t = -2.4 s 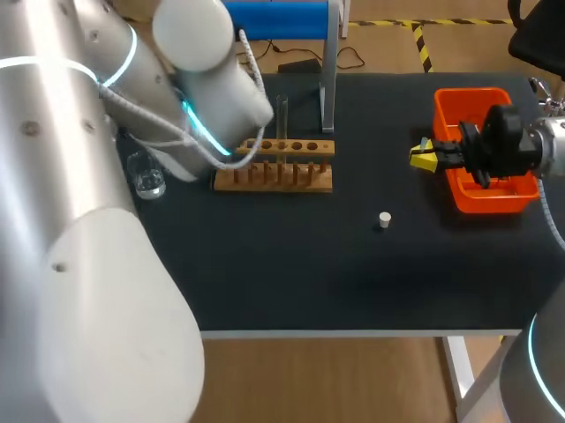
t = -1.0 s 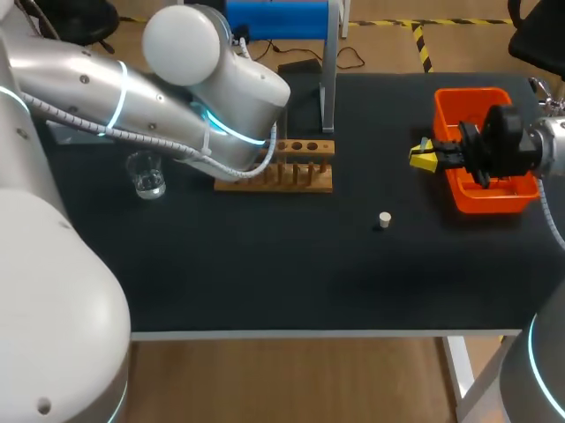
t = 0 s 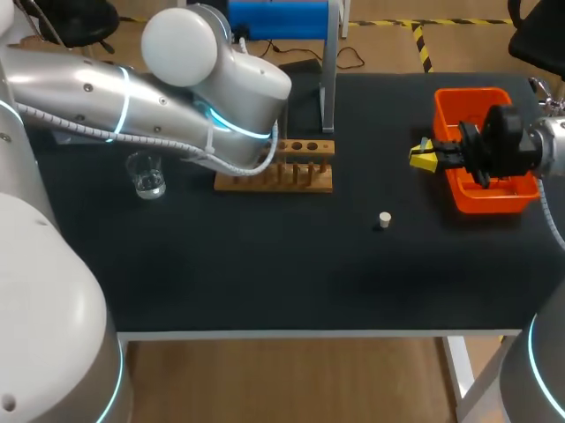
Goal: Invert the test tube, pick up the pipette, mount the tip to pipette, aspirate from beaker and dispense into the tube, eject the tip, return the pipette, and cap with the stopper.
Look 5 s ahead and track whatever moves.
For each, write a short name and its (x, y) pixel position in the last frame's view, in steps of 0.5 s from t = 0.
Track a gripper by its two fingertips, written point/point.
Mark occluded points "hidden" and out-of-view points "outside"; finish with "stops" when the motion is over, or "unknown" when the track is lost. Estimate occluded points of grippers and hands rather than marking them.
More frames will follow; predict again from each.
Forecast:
robot's left gripper: (201, 25)/(235, 26) (202, 22)/(229, 24) (204, 23)/(227, 24) (203, 24)/(226, 24) (203, 24)/(226, 25) (202, 24)/(227, 24) (201, 24)/(227, 25) (206, 25)/(221, 25) (207, 26)/(218, 26) (207, 14)/(218, 15) (210, 1)/(221, 2)

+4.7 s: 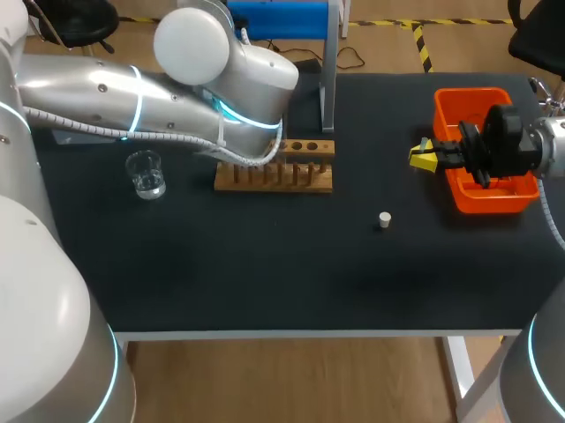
white pipette with blue shaft: hidden hidden hidden (196, 20) (199, 15) (221, 15) (254, 28) (272, 40) (276, 41) (279, 34) (281, 34)
robot's left gripper: (207, 9)/(218, 10) outside outside outside outside outside (271, 2)/(273, 11) (286, 19)/(288, 29) (285, 11)/(287, 19) (291, 5)/(292, 13) (292, 5)/(294, 12)

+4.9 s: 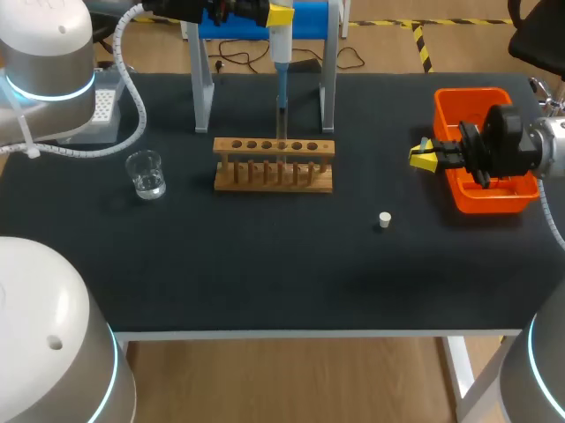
robot's left gripper: (292, 5)/(294, 12) (292, 5)/(294, 12) (292, 5)/(294, 13) (293, 5)/(294, 13) (291, 5)/(293, 13) (282, 14)/(284, 22) (286, 19)/(288, 27) (286, 15)/(287, 25) stops

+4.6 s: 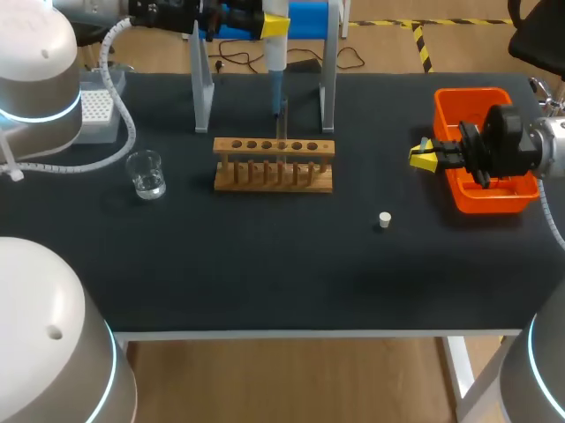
translucent blue pipette tip: (420, 153) (410, 152) (400, 151) (384, 147) (360, 141) (336, 138) (320, 143) (300, 141) (288, 140) (283, 139) (281, 139)
robot's right gripper: (408, 159)/(407, 156) (408, 159)/(407, 156) (393, 160)/(392, 157) (373, 154)/(372, 152) (349, 146)/(349, 143) (325, 143)/(325, 141) (308, 146)/(308, 144) (289, 146)/(289, 144) (272, 146)/(272, 143) stops

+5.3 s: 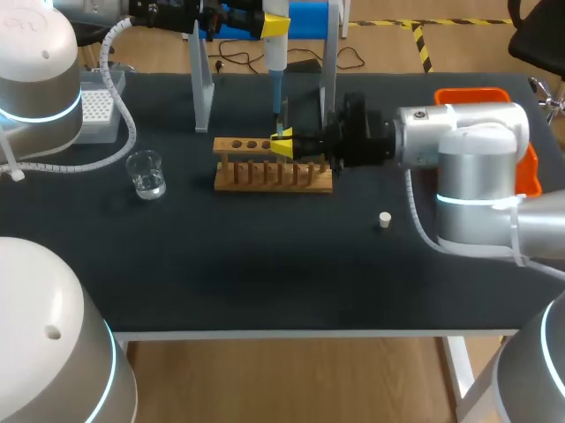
translucent blue pipette tip: (279, 138) (273, 134) (274, 133) (275, 130) (274, 127) (274, 127) (274, 130) (273, 125) (273, 127) stops
robot's right gripper: (267, 144)/(267, 142) (261, 140)/(261, 137) (262, 138)/(262, 135) (262, 135)/(262, 133) (263, 132)/(263, 130) (261, 133)/(262, 131) (262, 135)/(262, 133) (261, 131)/(261, 129) (261, 132)/(262, 130) (263, 137)/(263, 135) (261, 137)/(261, 135)

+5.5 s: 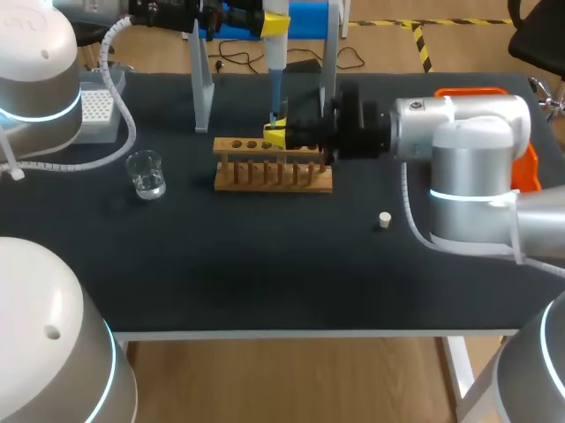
robot's right gripper: (260, 134)/(261, 132) (262, 135)/(263, 133) (264, 135)/(265, 133) (262, 132)/(263, 130) (261, 127)/(261, 125) (259, 122)/(260, 120) (258, 124)/(261, 107) (266, 157)/(270, 126) (270, 160)/(273, 130) stops

